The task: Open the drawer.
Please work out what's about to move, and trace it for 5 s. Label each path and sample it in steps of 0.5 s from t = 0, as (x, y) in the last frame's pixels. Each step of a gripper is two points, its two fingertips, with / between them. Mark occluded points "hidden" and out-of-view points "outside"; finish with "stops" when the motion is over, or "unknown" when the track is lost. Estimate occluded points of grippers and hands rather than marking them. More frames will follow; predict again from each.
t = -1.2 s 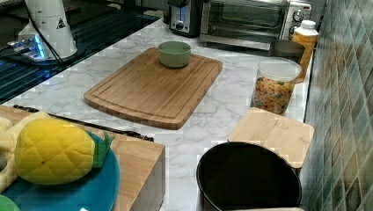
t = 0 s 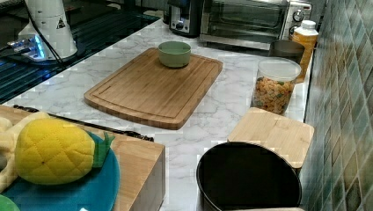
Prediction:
wooden drawer with black handle: (36, 168) (36, 168) (36, 168) (36, 168) (36, 168) (36, 168) (36, 168) (36, 168) (43, 161) (59, 146) (74, 133)
black robot gripper: outside outside (137, 69)/(159, 59) (105, 93)/(132, 79) (86, 112)/(116, 95) (87, 124)/(117, 106) (89, 136)/(118, 117) (86, 147)/(116, 128) (89, 145)/(120, 127) (105, 127)/(133, 112) (115, 115)/(140, 101)

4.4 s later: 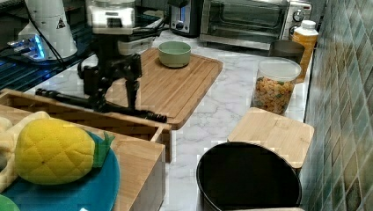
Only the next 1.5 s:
wooden drawer with black handle: (56, 149) (71, 136) (85, 123) (100, 110)
black robot gripper: (103, 129)/(132, 114) (113, 118)/(139, 103) (123, 106)/(146, 93) (133, 94)/(154, 82)

